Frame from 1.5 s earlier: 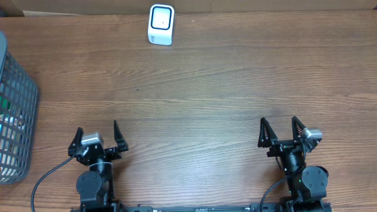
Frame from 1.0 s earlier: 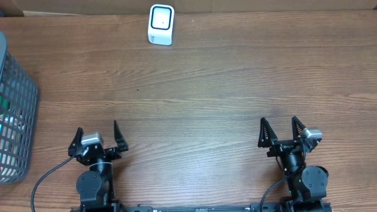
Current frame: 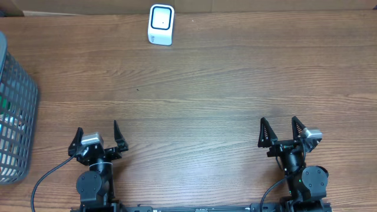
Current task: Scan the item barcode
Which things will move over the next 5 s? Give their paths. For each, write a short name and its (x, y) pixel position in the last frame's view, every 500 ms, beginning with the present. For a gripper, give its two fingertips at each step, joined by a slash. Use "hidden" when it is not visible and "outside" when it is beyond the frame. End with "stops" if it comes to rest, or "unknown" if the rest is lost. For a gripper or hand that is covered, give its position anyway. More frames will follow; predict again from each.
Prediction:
robot's left gripper: (82, 129)/(114, 122) (82, 129)/(114, 122) (83, 128)/(116, 122) (81, 121)/(113, 115) (61, 76)/(100, 68) (47, 51)/(89, 42) outside outside outside outside/(1, 91) outside/(13, 93)

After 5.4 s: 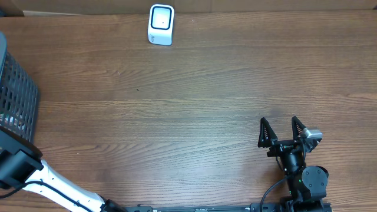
small jar with green lid: hidden hidden hidden (65, 16) (107, 44) (148, 74) (170, 92) (177, 98) stops
robot's left gripper: outside/(12, 96) outside/(10, 98) outside (5, 8)/outside (101, 44)/(119, 38) (146, 72)/(163, 69) (164, 88)/(180, 85) (168, 97)/(186, 92) (164, 97)/(188, 90) (138, 55)/(169, 48) (18, 53)/(57, 30)

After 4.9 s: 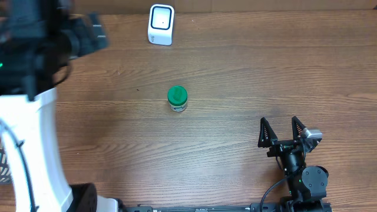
cream and brown snack pouch: hidden (8, 125) (8, 125) (8, 125) (8, 125) hidden hidden hidden (28, 59) (76, 75) (125, 102)
robot's left gripper: (50, 45)/(89, 28) outside outside outside outside/(17, 123) (4, 141)/(15, 130) (9, 135)/(10, 133) outside outside (96, 49)/(98, 48) (141, 84)/(142, 83)

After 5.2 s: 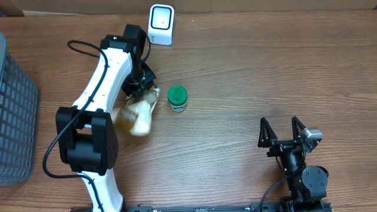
robot's left gripper: (140, 94)/(147, 89) (130, 87)/(152, 73) (50, 43)/(78, 20) outside outside outside outside outside outside outside outside

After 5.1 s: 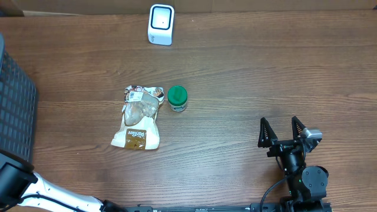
small teal packet: hidden hidden hidden hidden hidden hidden hidden hidden (29, 67) (101, 80) (174, 93)
robot's left gripper: outside outside outside outside outside outside outside outside (33, 57)/(34, 57) (127, 80)/(127, 80) (183, 94)/(183, 94)

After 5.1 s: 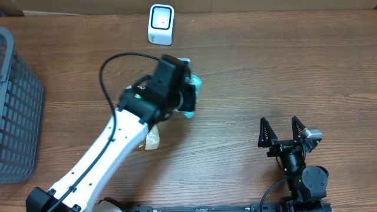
small teal packet: (188, 96) (204, 111) (211, 114) stops
robot's left gripper: (191, 94)/(192, 94) (204, 107)/(205, 108) (180, 87)/(210, 90) (58, 46)/(97, 35) outside outside outside outside outside outside outside

